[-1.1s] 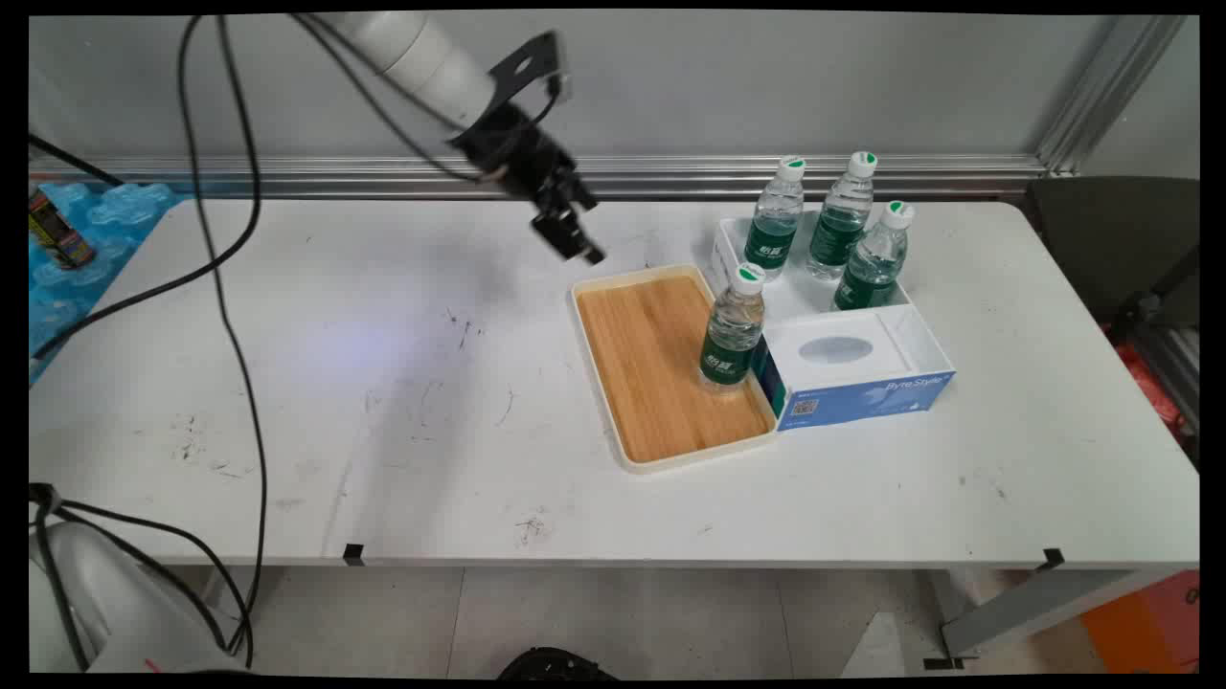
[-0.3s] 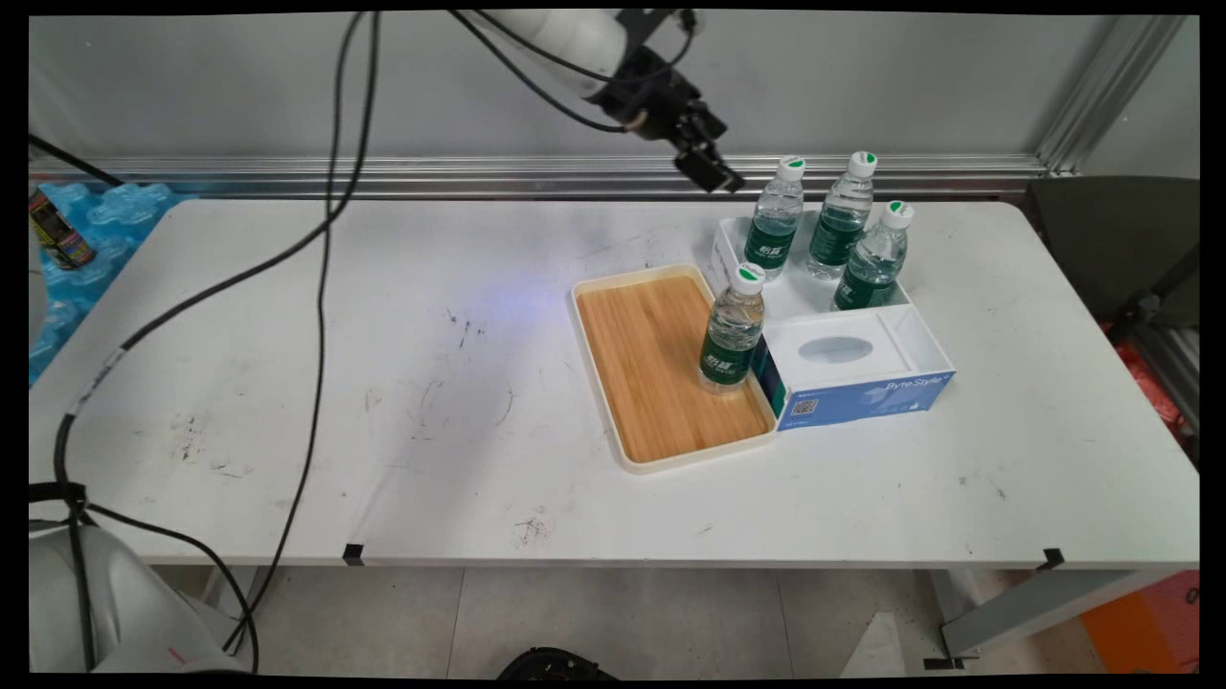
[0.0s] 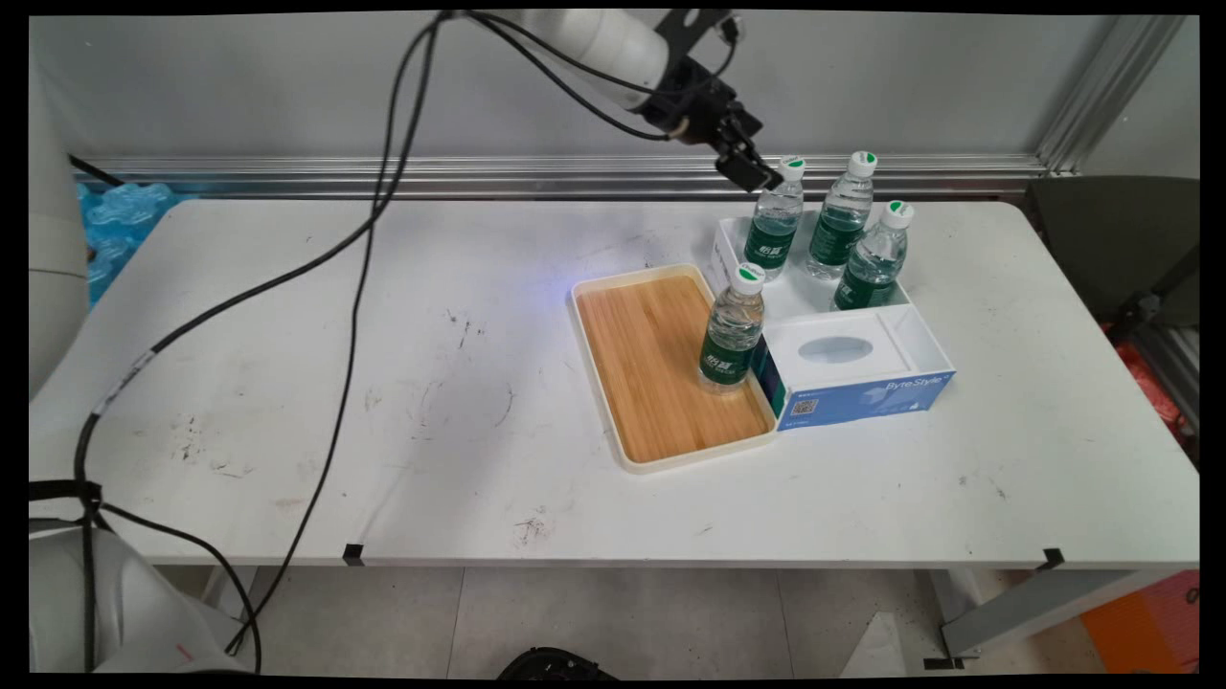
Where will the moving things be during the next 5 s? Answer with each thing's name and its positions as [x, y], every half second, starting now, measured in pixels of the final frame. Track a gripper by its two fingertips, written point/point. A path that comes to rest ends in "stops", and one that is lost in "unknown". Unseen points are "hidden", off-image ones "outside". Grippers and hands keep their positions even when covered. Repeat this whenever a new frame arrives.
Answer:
water bottle with green label: [774, 224] [774, 224] [774, 224] [774, 224] [776, 220] [789, 188] [778, 171] [738, 179] [667, 220] [638, 275] [642, 314]
black robot gripper: [776, 182]/[759, 126] [788, 199]/[771, 146] [801, 216]/[784, 165] [806, 224]/[790, 177] [805, 222]/[793, 187] [820, 190]/[809, 154] [812, 170]/[799, 133] [774, 176]/[760, 136] [700, 221]/[689, 177] [671, 276]/[661, 227] [676, 316]/[667, 265]

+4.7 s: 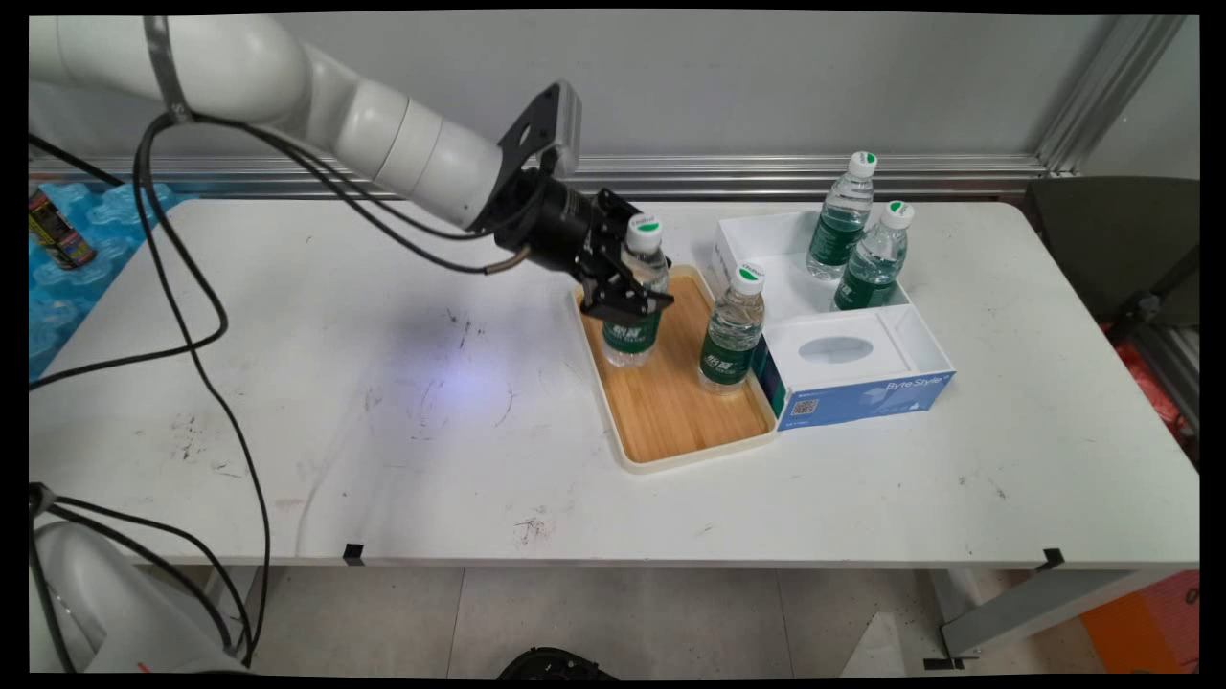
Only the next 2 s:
water bottle with green label: [634, 299] [650, 327] [660, 349] [661, 359] [661, 362]
black robot gripper: [669, 300]/[659, 251] [683, 329]/[675, 278] [693, 351]/[685, 300] [695, 364]/[686, 313] [693, 371]/[686, 320]

